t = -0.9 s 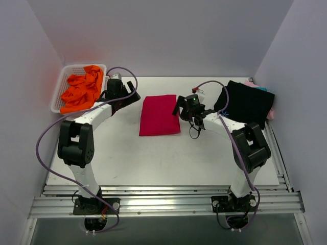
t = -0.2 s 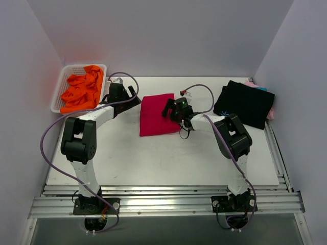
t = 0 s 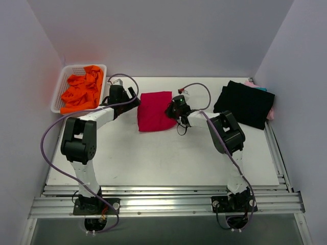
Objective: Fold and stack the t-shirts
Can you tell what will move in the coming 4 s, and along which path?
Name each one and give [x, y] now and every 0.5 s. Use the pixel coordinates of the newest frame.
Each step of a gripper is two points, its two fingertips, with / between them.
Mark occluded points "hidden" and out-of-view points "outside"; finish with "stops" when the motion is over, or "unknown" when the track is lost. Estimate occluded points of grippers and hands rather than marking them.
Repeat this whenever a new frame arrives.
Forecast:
folded crimson t-shirt: [156, 112] [186, 103] [213, 96] [232, 96] [244, 100] [247, 103] stops
robot's left gripper: [128, 108]/[140, 102] [129, 117]/[141, 111] [133, 113]/[144, 108] [135, 112]/[145, 107] [135, 112]/[145, 106] [131, 116]/[142, 110] [115, 110]/[131, 106] [90, 138]/[107, 134] [89, 129]/[106, 126]
robot's right gripper: [167, 111]/[167, 112] [188, 88]/[189, 89] [222, 84]/[223, 84] [247, 89]/[248, 89] [252, 102]/[265, 111] [250, 95]/[265, 106] [196, 111]/[215, 115] [160, 138]/[179, 136] [161, 139]/[180, 137]

